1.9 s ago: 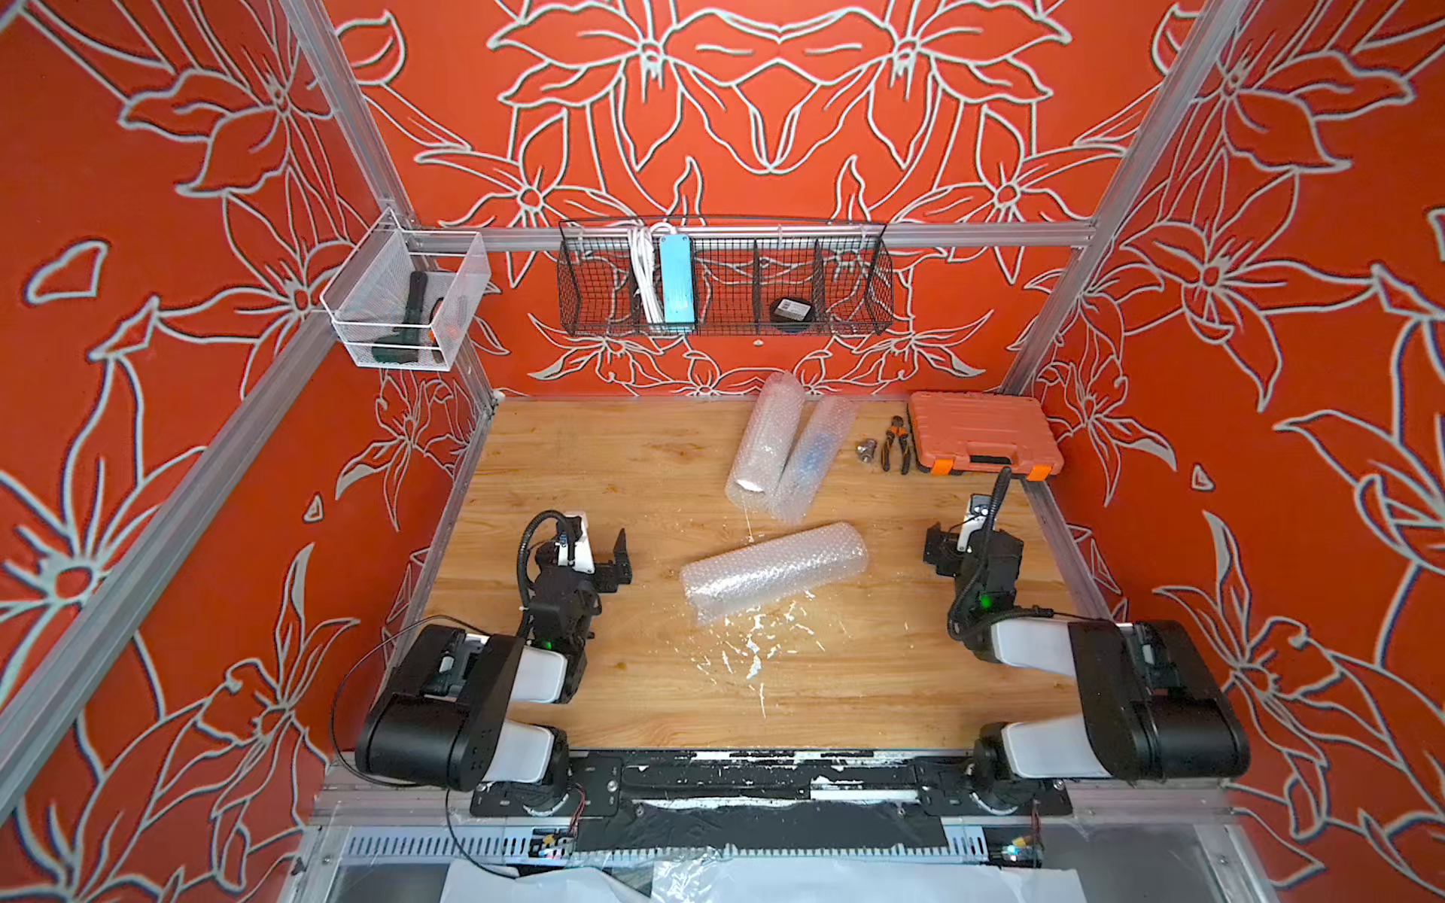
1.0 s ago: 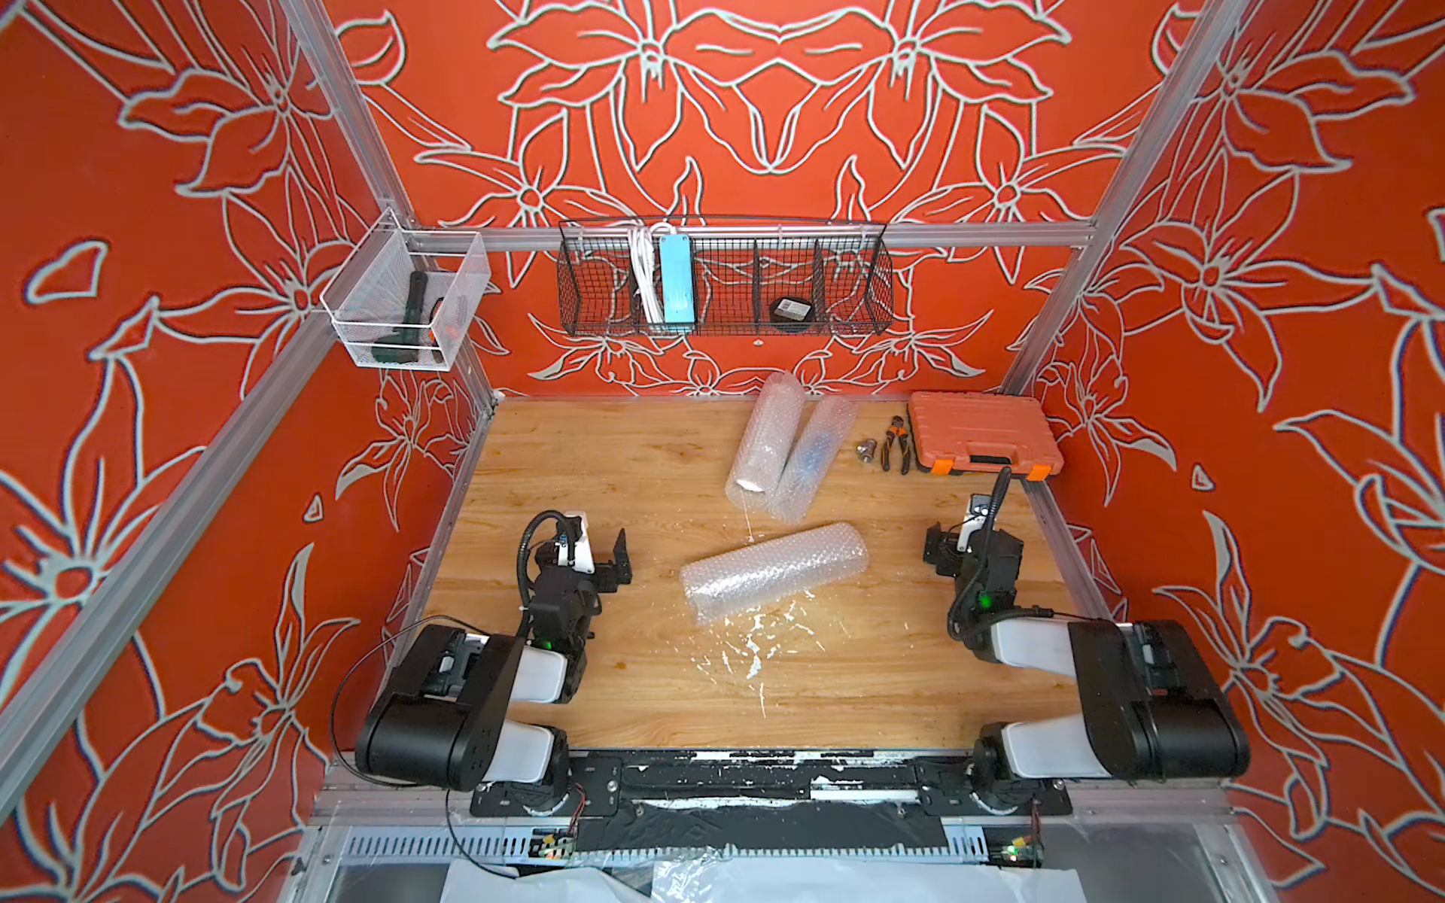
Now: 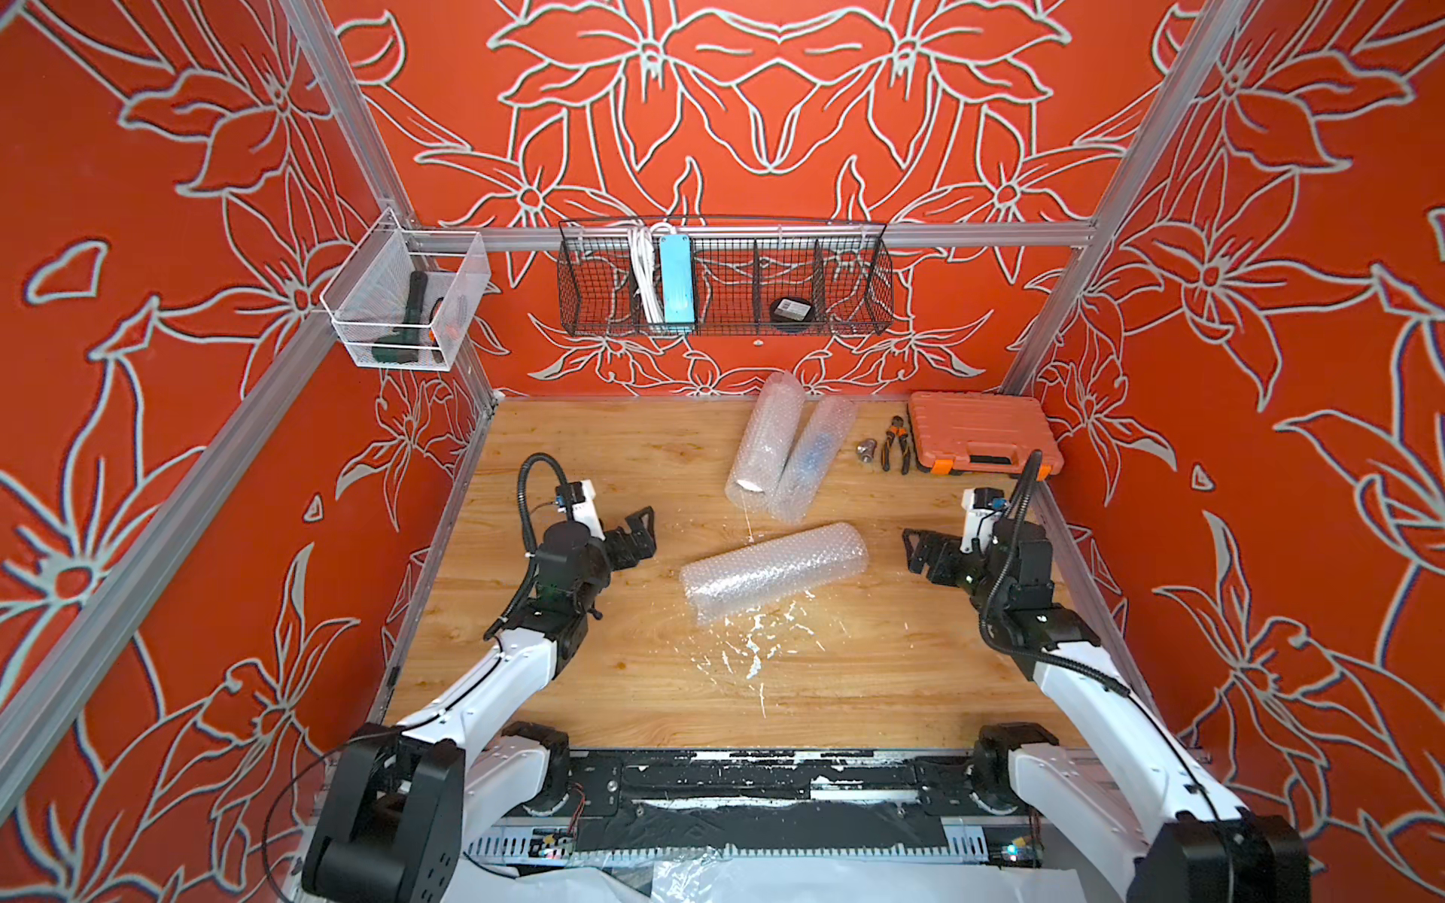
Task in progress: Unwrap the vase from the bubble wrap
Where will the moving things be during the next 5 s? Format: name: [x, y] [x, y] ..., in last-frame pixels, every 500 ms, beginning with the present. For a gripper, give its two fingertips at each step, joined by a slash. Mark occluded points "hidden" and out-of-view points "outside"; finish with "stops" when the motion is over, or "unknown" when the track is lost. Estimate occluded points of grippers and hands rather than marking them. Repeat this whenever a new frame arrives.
clear bubble wrap sheet: [774, 571] [774, 571] [802, 578] [805, 588] [806, 585] [792, 583] [789, 586] [790, 589] [799, 591] [810, 593] [815, 594]
robot's left gripper: [606, 521]/[652, 511] [695, 550]/[732, 552] [738, 592]/[764, 600] [769, 644]/[791, 658] [757, 598]/[793, 623] [739, 586]/[781, 600] [769, 606]/[794, 621] [772, 617]/[794, 631] [783, 618]/[803, 632] [766, 599]/[796, 616] [754, 608]/[787, 617]
robot's right gripper: [904, 533]/[951, 541] [855, 594]/[894, 599] [847, 587]/[882, 594] [851, 580]/[885, 587] [858, 571]/[895, 578] [849, 575]/[883, 582] [821, 580]/[849, 584] [827, 565]/[861, 568] [804, 573]/[835, 576] [821, 580]/[850, 582] [839, 599]/[871, 600]

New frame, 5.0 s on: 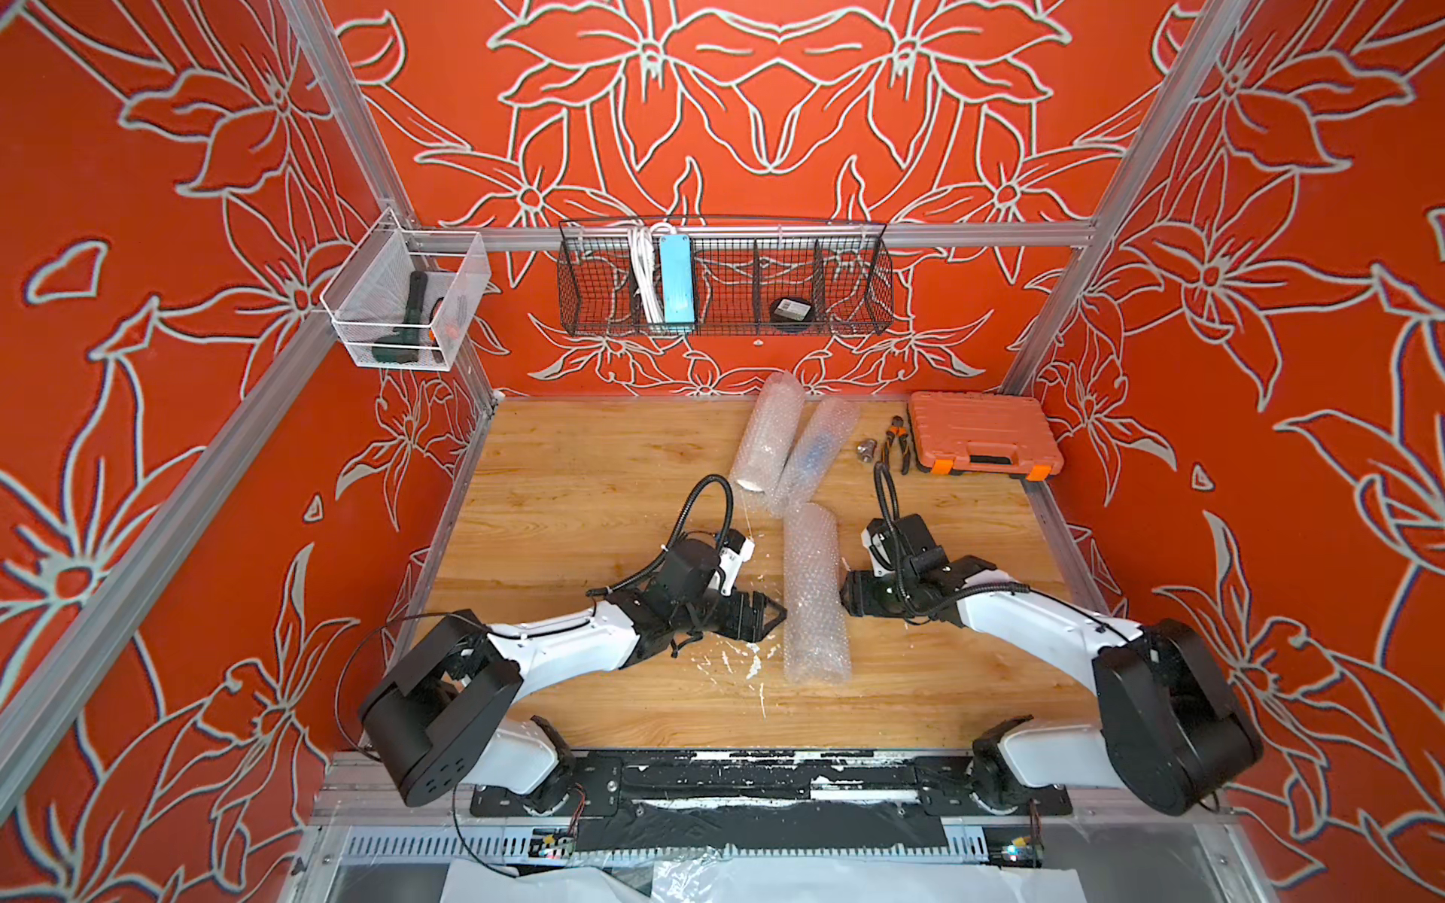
robot's left gripper: [752, 607]/[785, 616] [777, 620]/[802, 625] [792, 623]/[815, 629] [788, 620]/[814, 628] [782, 600]/[810, 606] [799, 609]/[824, 613] [790, 617]/[812, 621] [770, 599]/[796, 604] [767, 611]/[791, 610] [788, 606]/[813, 604] [790, 601]/[818, 600]
robot's right gripper: [839, 598]/[871, 600] [839, 602]/[872, 604] [834, 583]/[874, 585] [823, 584]/[855, 587] [835, 584]/[865, 586] [834, 586]/[861, 588] [805, 592]/[828, 594] [803, 593]/[826, 594] [820, 589]/[844, 590] [840, 593]/[865, 594] [839, 617]/[864, 619]

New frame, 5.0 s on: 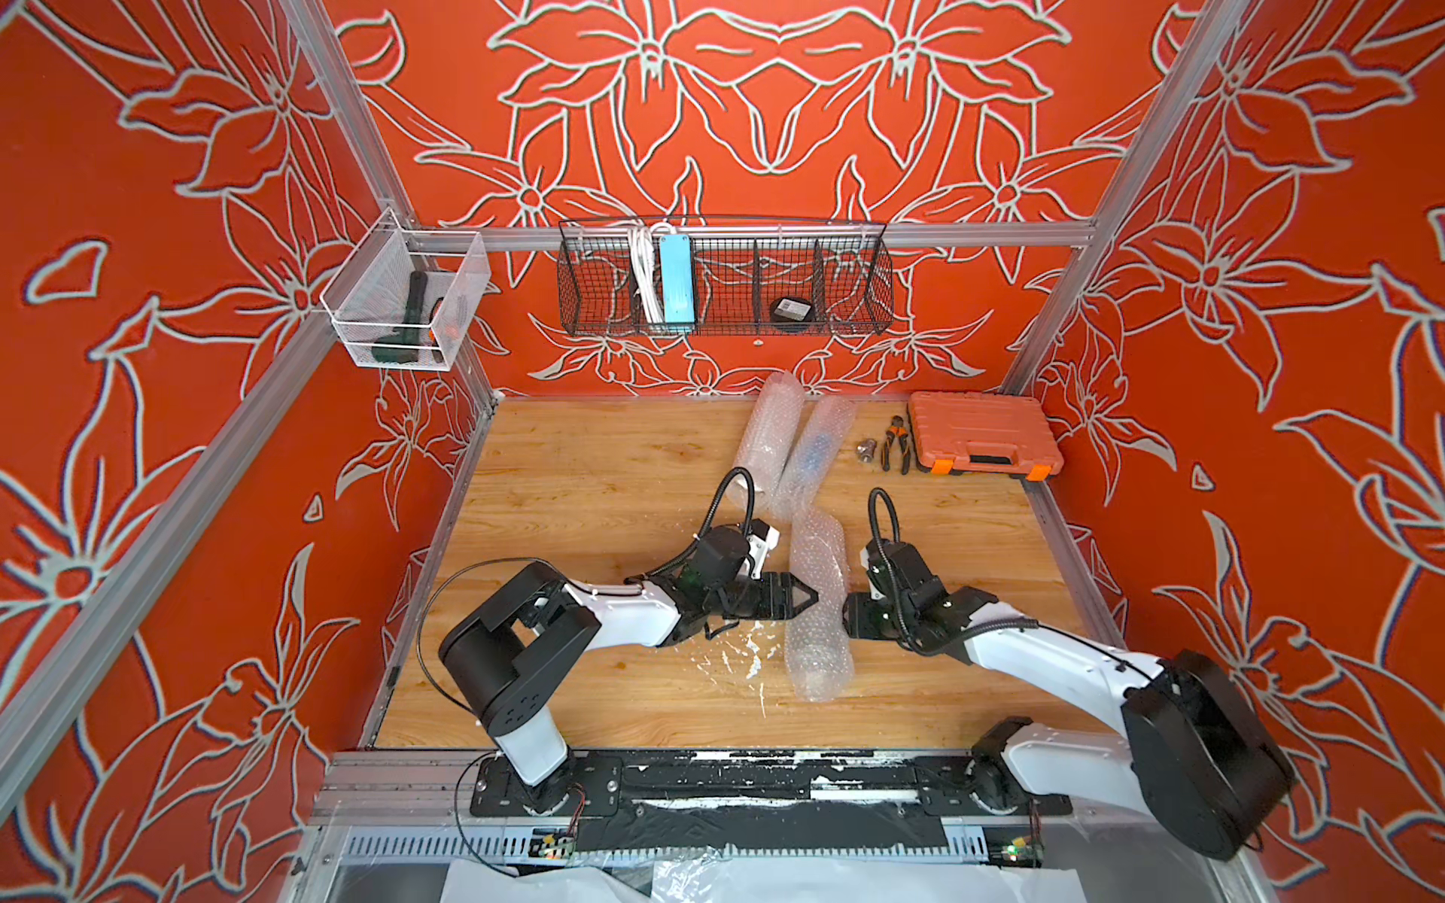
robot's right gripper: [839, 617]/[864, 619] [838, 623]/[864, 624] [842, 618]/[875, 619] [832, 621]/[855, 624] [827, 622]/[848, 622] [824, 625]/[835, 625] [834, 627]/[838, 627] [833, 633]/[843, 633] [831, 632]/[831, 632] [842, 634]/[842, 634] [858, 642]/[859, 642]

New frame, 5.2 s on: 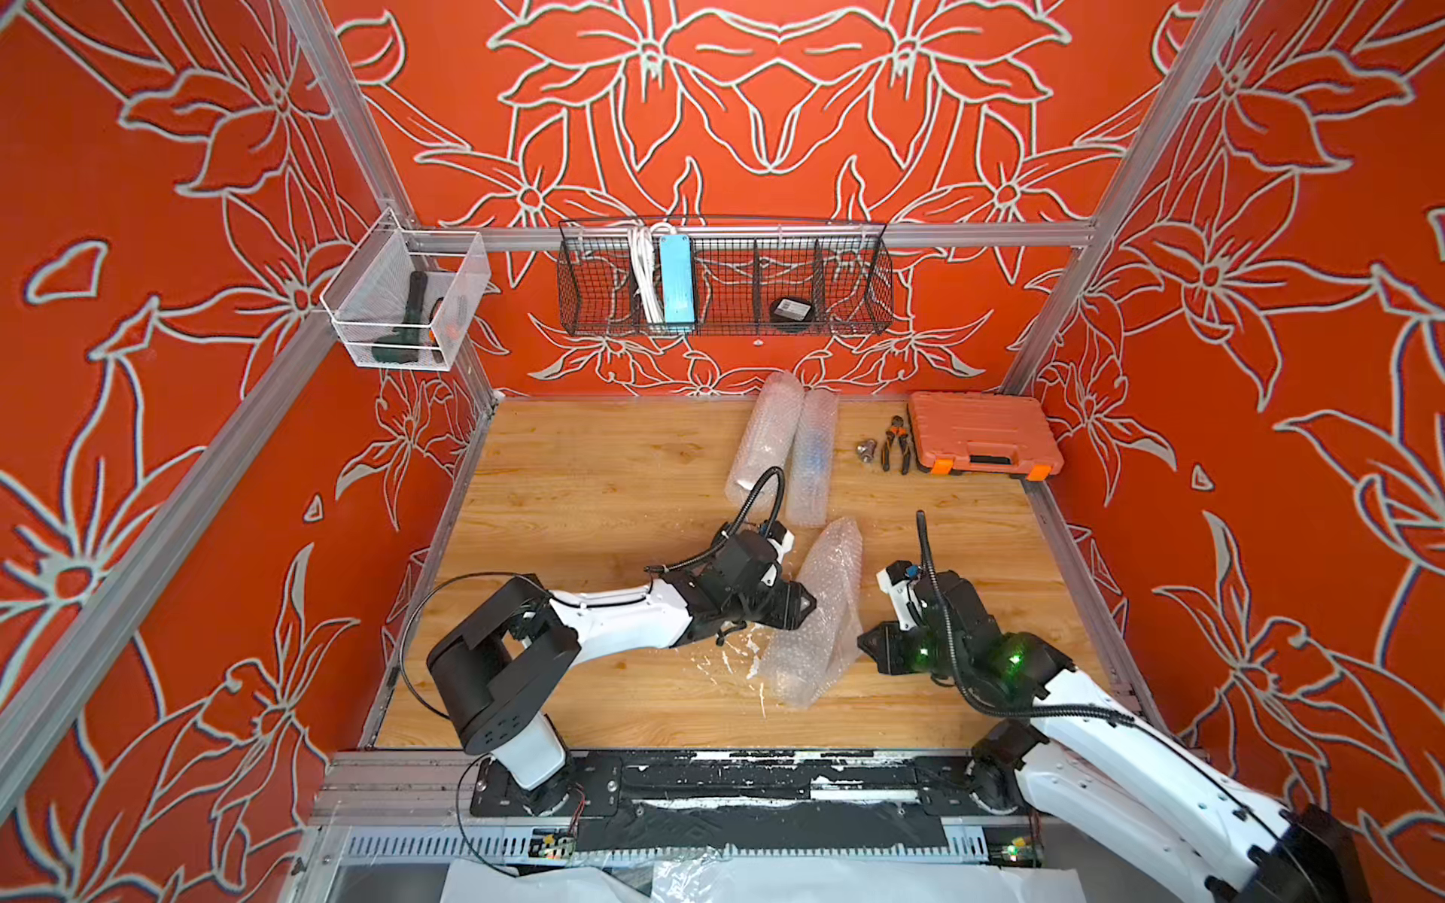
robot's right gripper: [858, 643]/[863, 643] [850, 611]/[874, 609] [827, 586]/[852, 583] [826, 584]/[847, 581] [841, 579]/[843, 579] [849, 584]/[850, 584] [851, 584]/[853, 584] [847, 583]/[858, 582] [846, 576]/[852, 576] [852, 574]/[853, 574] [865, 575]/[866, 575]

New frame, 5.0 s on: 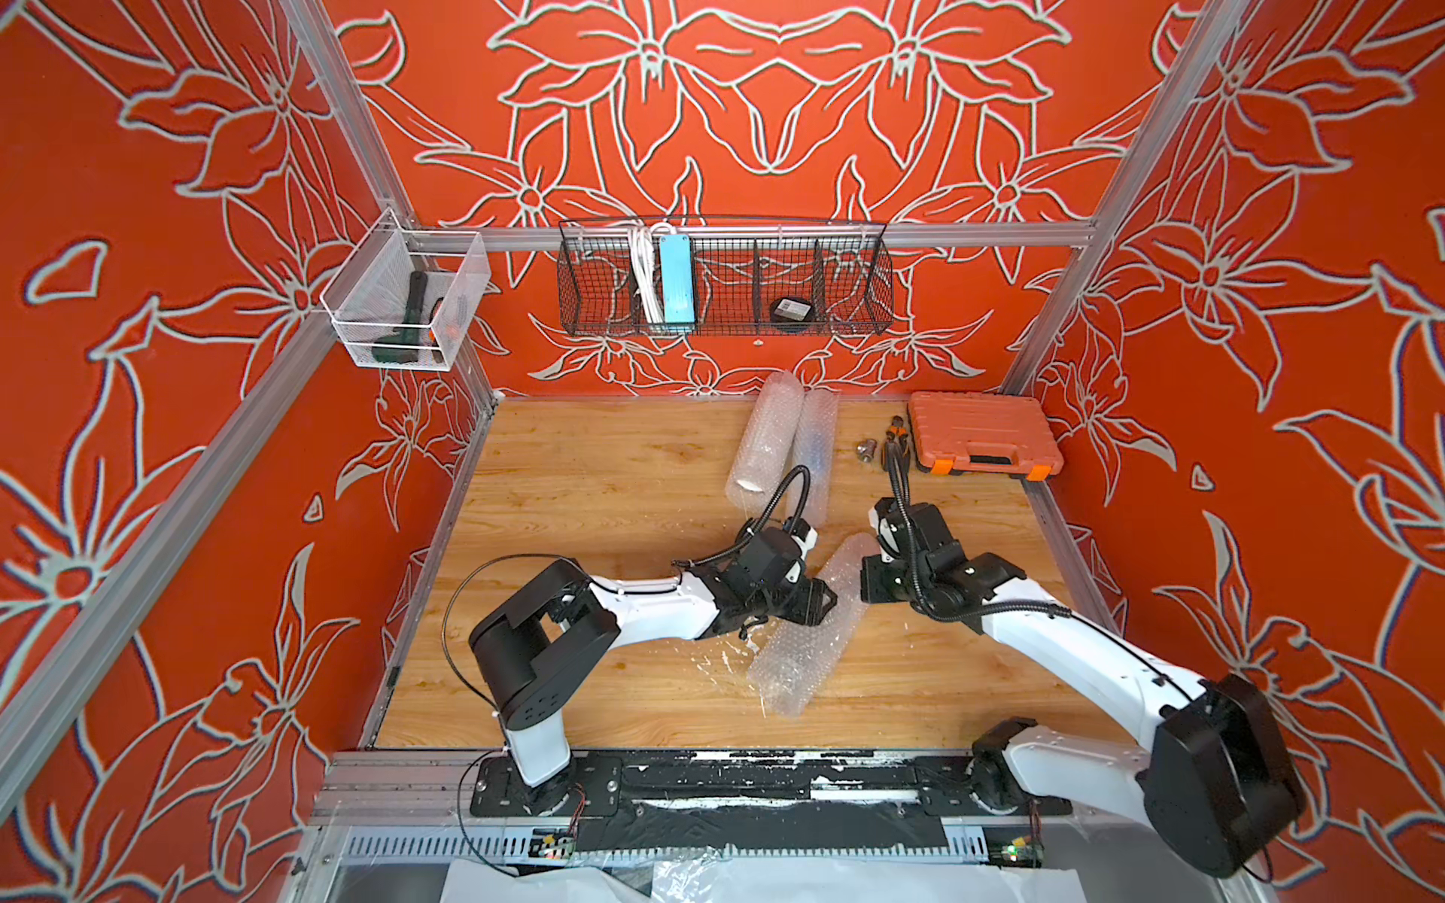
robot's left gripper: [806, 592]/[833, 600] [801, 590]/[828, 596] [796, 591]/[823, 597] [796, 592]/[823, 598] [795, 591]/[822, 597] [791, 592]/[819, 598] [772, 602]/[802, 608] [744, 597]/[792, 608] [758, 599]/[808, 615] [741, 600]/[782, 613] [690, 595]/[731, 603]
robot's right gripper: [864, 575]/[865, 575] [877, 581]/[879, 581] [852, 582]/[881, 584] [862, 600]/[892, 606] [883, 641]/[911, 651] [882, 645]/[900, 654] [871, 629]/[872, 629] [852, 591]/[853, 592] [853, 590]/[854, 590] [858, 588]/[859, 588] [855, 570]/[856, 570]

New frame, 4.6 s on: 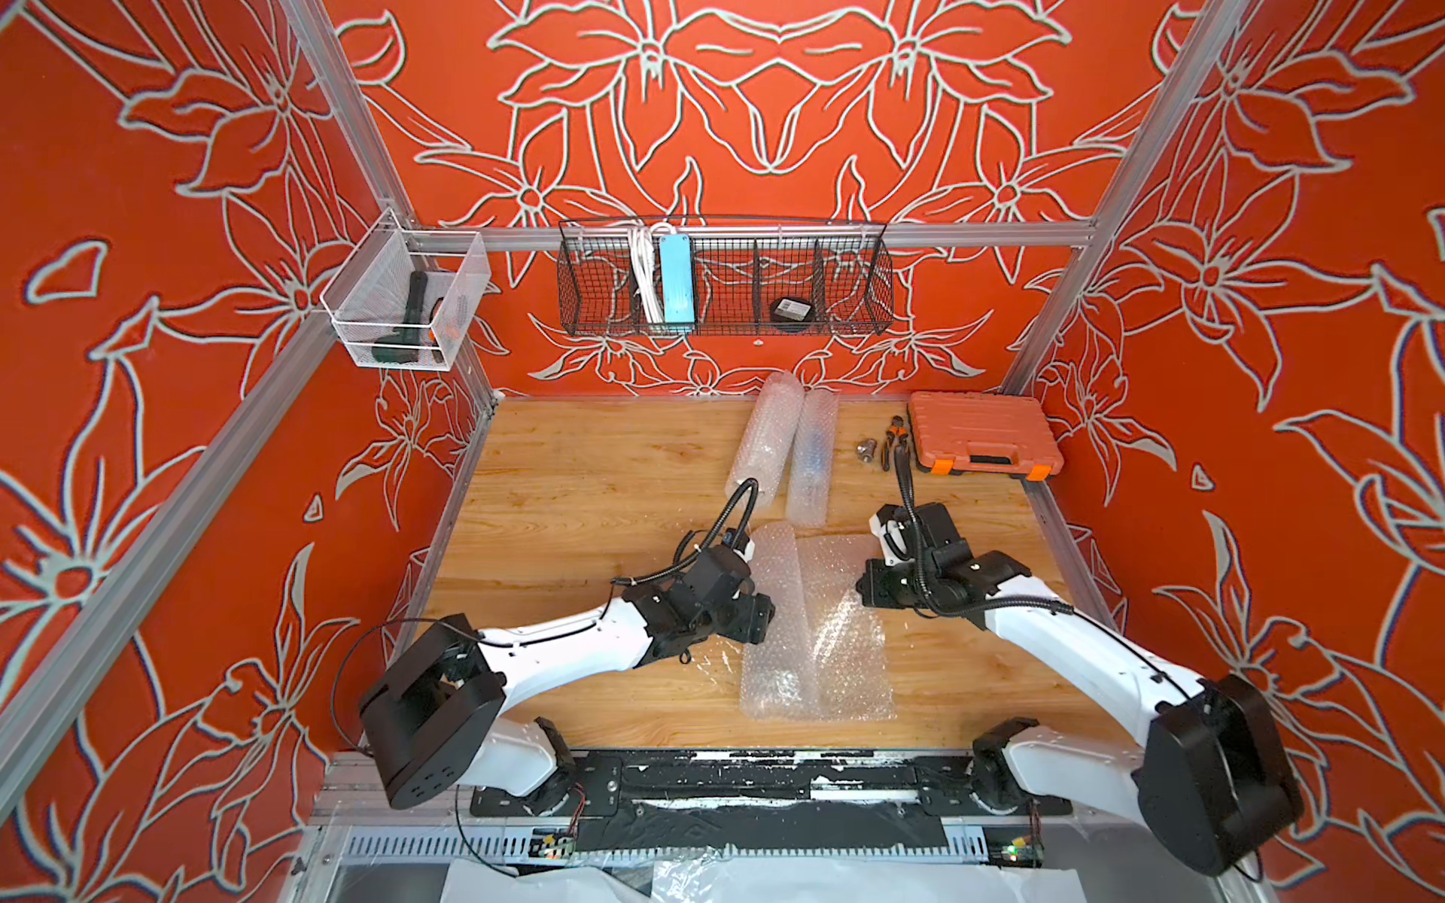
clear bubble wrap sheet: [811, 625] [793, 623] [776, 621] [772, 621] [772, 621] [772, 621] [765, 621] [767, 619] [775, 620] stops
clear glass vase: hidden hidden [722, 619] [724, 619] [726, 619] [730, 619] [735, 617] [727, 607] [719, 589] [718, 577] [716, 577]
robot's left gripper: [731, 598]/[771, 610] [683, 588]/[724, 595] [695, 577]/[739, 588] [705, 595]/[755, 609] [705, 608]/[753, 624] [712, 625]/[759, 645] [716, 623]/[758, 641] [709, 614]/[750, 631] [709, 593]/[750, 609] stops
robot's right gripper: [859, 586]/[860, 586] [854, 566]/[855, 566] [852, 563]/[853, 564] [852, 565]/[853, 565] [850, 565]/[851, 565] [851, 568]/[852, 569] [852, 570]/[853, 570] [859, 577]/[860, 577] [873, 583]/[874, 583] [879, 585]/[909, 583] [880, 577]/[914, 575]

